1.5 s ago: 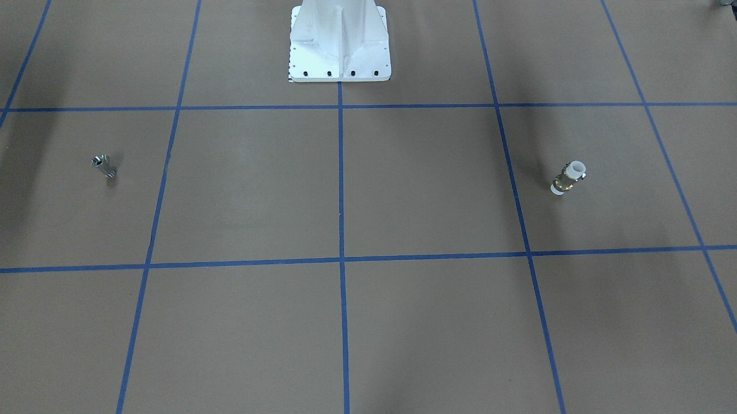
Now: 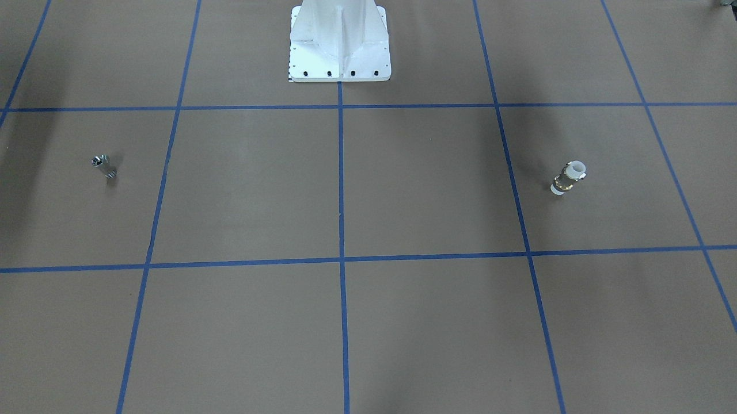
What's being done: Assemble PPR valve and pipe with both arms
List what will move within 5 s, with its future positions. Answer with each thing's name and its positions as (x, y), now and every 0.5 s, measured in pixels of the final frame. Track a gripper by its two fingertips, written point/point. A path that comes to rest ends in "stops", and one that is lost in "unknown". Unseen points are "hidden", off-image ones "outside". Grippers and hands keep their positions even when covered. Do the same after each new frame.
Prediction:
robot's left gripper: outside outside/(724, 134) (700, 163)/(659, 143) (647, 161)/(607, 145) (595, 156)/(555, 148) (582, 170)/(543, 163) (585, 175)/(546, 166) (581, 177)/(546, 169) (577, 177)/(548, 170) stops

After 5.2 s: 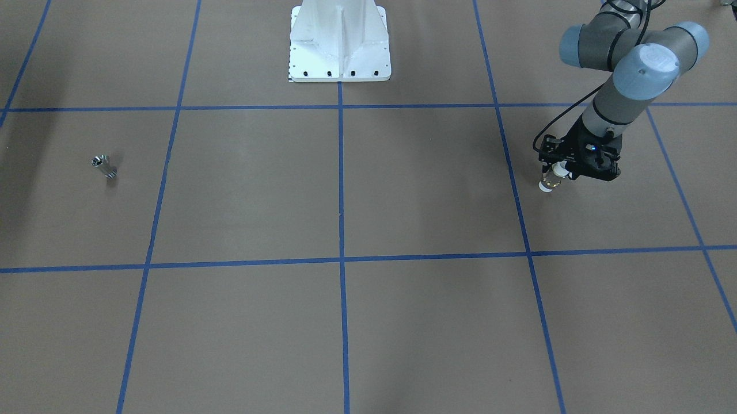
white and brass PPR valve: (555, 176) (515, 169) (474, 163) (427, 165) (377, 173) (362, 180) (347, 186) stops
robot's left gripper: (573, 179)/(543, 171) (561, 168)/(542, 163) (517, 161)/(497, 158) (434, 157)/(414, 155) (384, 172)/(364, 172) (353, 188)/(334, 188) (352, 188)/(331, 188) (358, 179)/(318, 178) (403, 149)/(359, 145) (508, 137)/(463, 127) (573, 145)/(528, 131)
robot's right gripper: outside outside outside outside outside outside outside outside outside outside (21, 154)/outside

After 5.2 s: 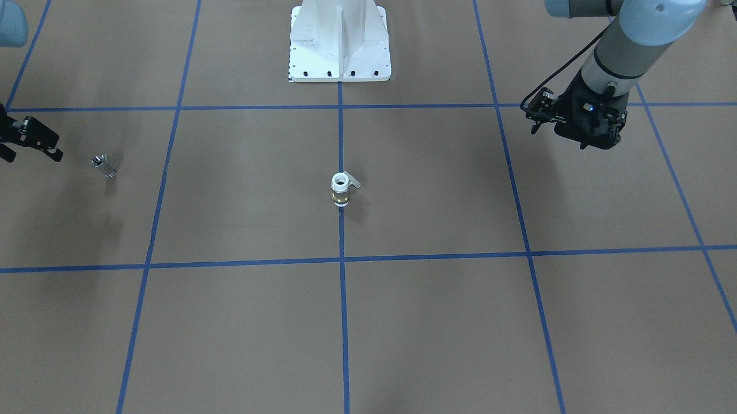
small metal pipe fitting: (105, 166) (105, 166) (105, 166) (105, 165) (107, 164) (108, 164) (153, 162) (213, 161) (263, 162) (304, 166) (343, 170)
robot's left gripper: (579, 146)/(534, 132) (579, 147)/(534, 133) (579, 147)/(534, 133) (579, 147)/(534, 133) (579, 147)/(534, 133) (580, 147)/(535, 133) (617, 150)/(570, 135) (708, 157)/(657, 140) outside outside outside
robot's right gripper: (56, 158)/(13, 158) (98, 158)/(54, 161) (114, 160)/(73, 162) (115, 162)/(78, 164) (110, 163)/(87, 164) (108, 161)/(96, 162) (140, 173)/(128, 173) (216, 169)/(204, 166) (275, 153)/(263, 150) (329, 168)/(317, 163) (348, 178)/(337, 173)

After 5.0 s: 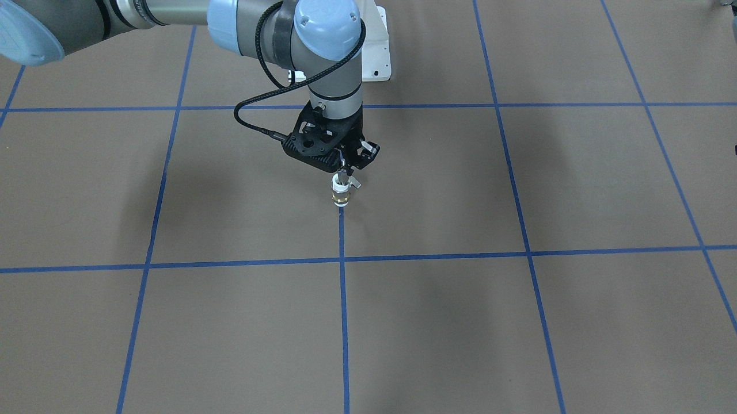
robot's left gripper: outside outside/(736, 153) outside/(736, 153) outside/(736, 153) outside/(736, 154) outside/(736, 154) outside/(736, 154) outside outside outside outside
robot's right gripper: (348, 178)/(336, 173) (349, 175)/(337, 170) (347, 176)/(335, 171) (344, 178)/(333, 172) (342, 178)/(331, 173) (344, 180)/(325, 171) (350, 179)/(323, 167) (331, 185)/(288, 169) (215, 200)/(165, 191) (66, 216)/(6, 217) outside

